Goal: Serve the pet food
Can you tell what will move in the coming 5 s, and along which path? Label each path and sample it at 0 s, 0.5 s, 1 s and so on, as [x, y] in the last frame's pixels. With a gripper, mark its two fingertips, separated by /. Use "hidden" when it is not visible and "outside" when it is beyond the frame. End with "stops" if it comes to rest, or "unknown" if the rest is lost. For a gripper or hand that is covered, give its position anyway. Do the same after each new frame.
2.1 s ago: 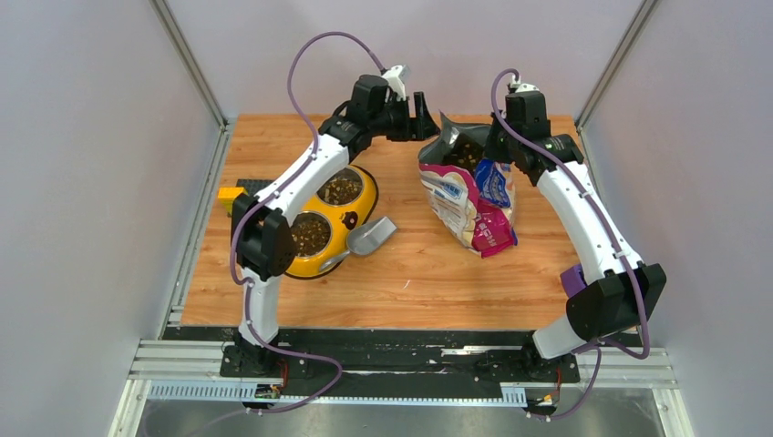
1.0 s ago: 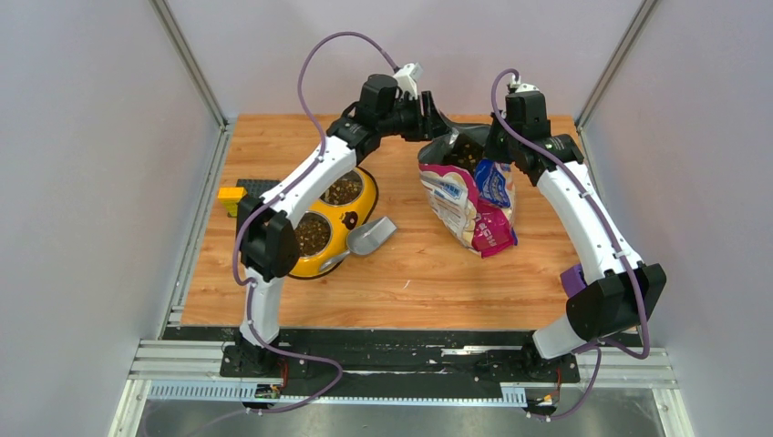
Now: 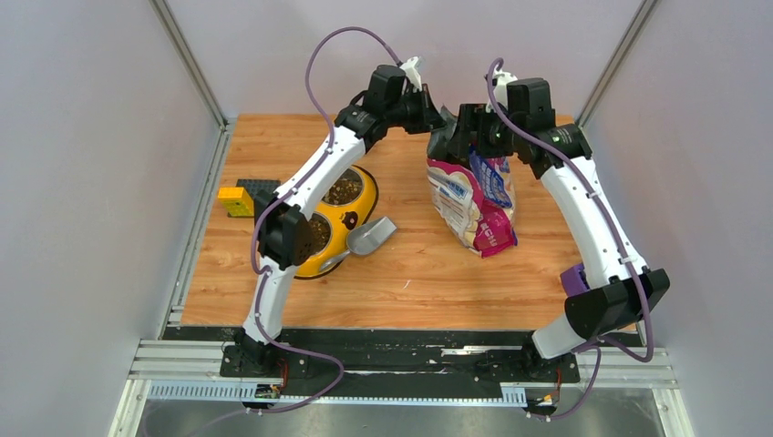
robot's left gripper: [447, 125]/[447, 125] [448, 125]/[448, 125] [445, 126]/[447, 126] [422, 136]/[442, 134] [437, 149]/[437, 149] [427, 139]/[427, 139] [440, 133]/[440, 133] [451, 136]/[451, 136] [447, 125]/[454, 126] [440, 124]/[464, 143] [451, 168]/[477, 189]
robot's right gripper: [447, 148]/[476, 147] [452, 123]/[485, 118] [448, 132]/[476, 118] [458, 125]/[461, 123] [455, 126]/[456, 126] [451, 120]/[452, 120] [469, 118]/[470, 118] [467, 110]/[492, 114] [474, 121]/[475, 121] [506, 126]/[508, 126] [525, 140]/[526, 141]

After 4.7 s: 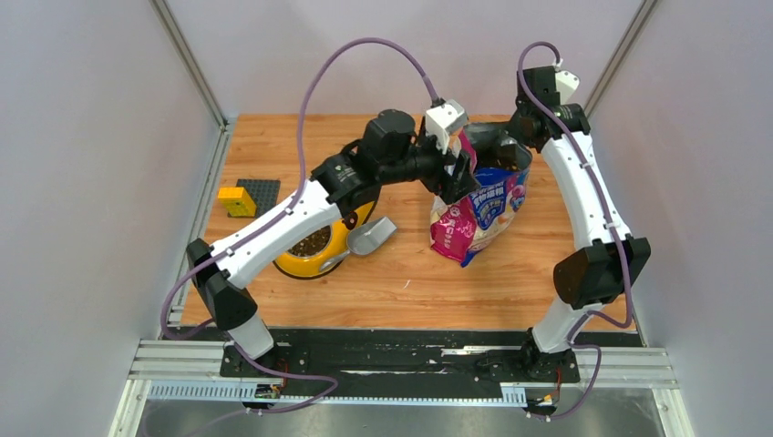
pink and blue cat food bag: [481, 193] [481, 197] [481, 197] [474, 194] [469, 191] stops
robot's left gripper: [456, 159]/[479, 182] [460, 169]/[480, 186] [467, 184]/[467, 184] [429, 161]/[429, 161] [420, 137]/[433, 152] [422, 145]/[430, 159] [441, 157]/[445, 171] [441, 159]/[446, 172] [443, 159]/[447, 173] [447, 157]/[450, 169] [428, 160]/[428, 160]
robot's right gripper: [518, 133]/[519, 133] [525, 140]/[527, 141] [530, 140]/[531, 141] [535, 149]/[536, 149] [516, 132]/[541, 144] [476, 122]/[502, 115] [495, 135]/[520, 118] [533, 144]/[555, 128] [534, 163]/[546, 147] [522, 160]/[526, 155] [527, 159]/[527, 158]

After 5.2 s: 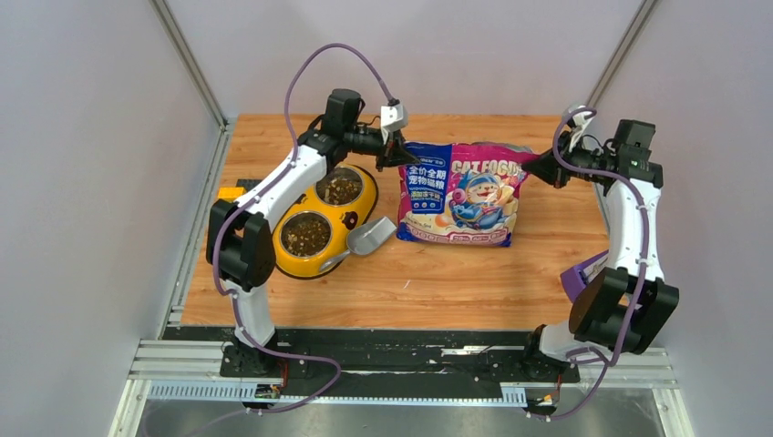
robot's left gripper: [419, 160]/[419, 160] [409, 171]/[409, 171] [406, 165]/[405, 175] [414, 149]/[413, 165] [416, 157]/[416, 157] [411, 160]/[411, 160] [412, 160]/[412, 160] [410, 160]/[410, 160] [401, 149]/[401, 162] [412, 145]/[412, 162] [412, 156]/[411, 163]
robot's right gripper: [524, 165]/[525, 165] [524, 170]/[535, 157] [468, 140]/[487, 119] [428, 163]/[442, 136] [428, 164]/[437, 142] [438, 160]/[438, 158] [461, 164]/[461, 163] [499, 170]/[500, 168] [497, 179]/[507, 165] [462, 176]/[474, 154] [429, 159]/[442, 140]

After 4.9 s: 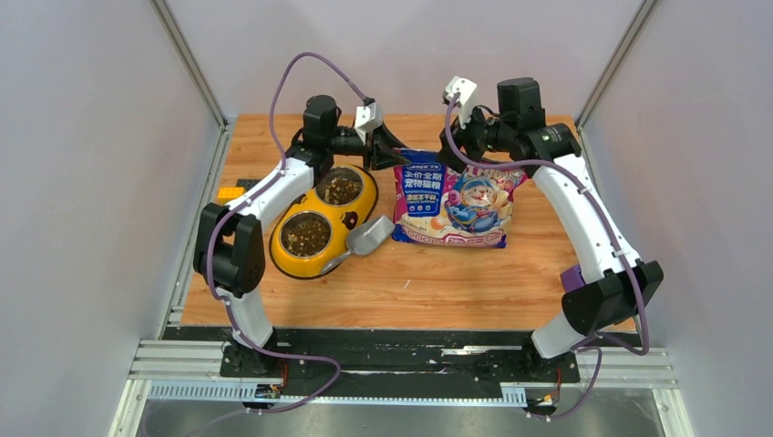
robot's left gripper: [412, 154]/[412, 162] [411, 156]/[411, 161] [411, 158]/[411, 158] [410, 154]/[410, 154] [406, 159]/[406, 159] [405, 158]/[405, 158] [402, 160]/[402, 160] [403, 159]/[403, 159] [384, 135]/[384, 150] [395, 142]/[394, 159] [392, 140]/[391, 160]
robot's right gripper: [435, 159]/[448, 139] [418, 157]/[424, 147] [413, 159]/[415, 154] [412, 158]/[413, 157] [418, 162]/[419, 161] [440, 159]/[440, 158] [502, 165]/[503, 164] [526, 166]/[527, 165] [538, 159]/[561, 138] [436, 166]/[446, 143] [413, 165]/[416, 154]

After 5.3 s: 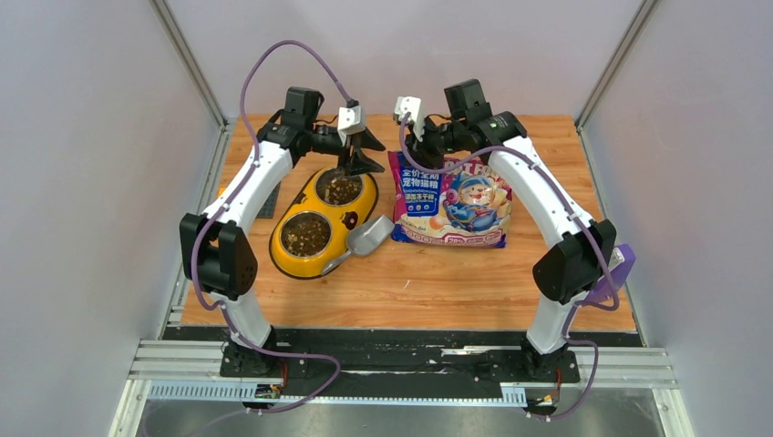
pink and blue cat food bag: [452, 200] [452, 200] [452, 200] [454, 201] [455, 202] [479, 201] [502, 200] [502, 200] [502, 200] [493, 199] [480, 198]
robot's left gripper: [386, 151]/[385, 170] [400, 149]/[399, 168] [400, 159]/[400, 159] [399, 162]/[399, 162] [400, 160]/[400, 160] [388, 158]/[388, 158] [388, 150]/[388, 160] [440, 142]/[439, 155] [468, 137]/[468, 153] [469, 156]/[469, 156] [439, 159]/[439, 159]
robot's right gripper: [403, 164]/[404, 160] [402, 163]/[402, 161] [404, 163]/[404, 162] [428, 167]/[428, 166] [479, 166]/[479, 165] [523, 172]/[524, 171] [553, 172]/[554, 171] [502, 174]/[512, 162] [482, 165]/[488, 156] [478, 159]/[479, 158] [450, 163]/[453, 155]

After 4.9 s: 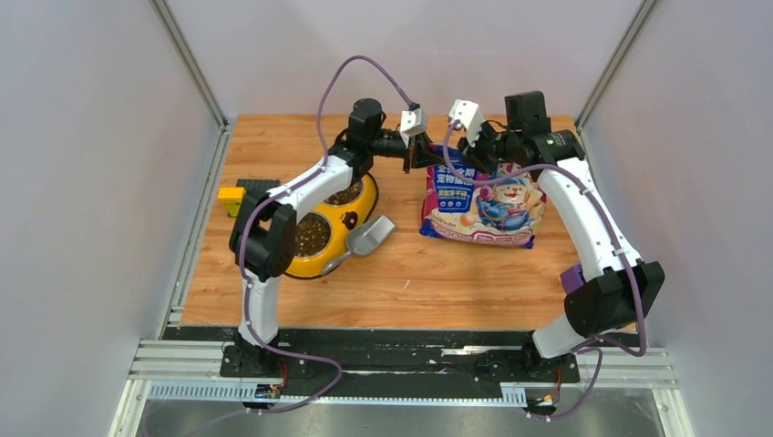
pink and blue cat food bag: [486, 198] [467, 199] [466, 198] [466, 198] [466, 199] [465, 199] [464, 199] stops
robot's left gripper: [448, 160]/[448, 160] [430, 137]/[429, 149] [428, 150]/[428, 161] [427, 150]/[427, 150] [422, 154]/[422, 154] [420, 155]/[420, 155] [420, 155]/[420, 155] [390, 123]/[395, 150] [347, 103]/[372, 118] [276, 161]/[313, 162] [239, 185]/[280, 182]
robot's right gripper: [460, 162]/[462, 158] [433, 163]/[436, 156] [435, 157]/[435, 155] [438, 157]/[439, 156] [468, 166]/[469, 164] [514, 172]/[515, 171] [539, 172]/[540, 171] [576, 172]/[594, 160] [573, 106]/[610, 99] [594, 104]/[633, 121] [630, 110]/[680, 139]

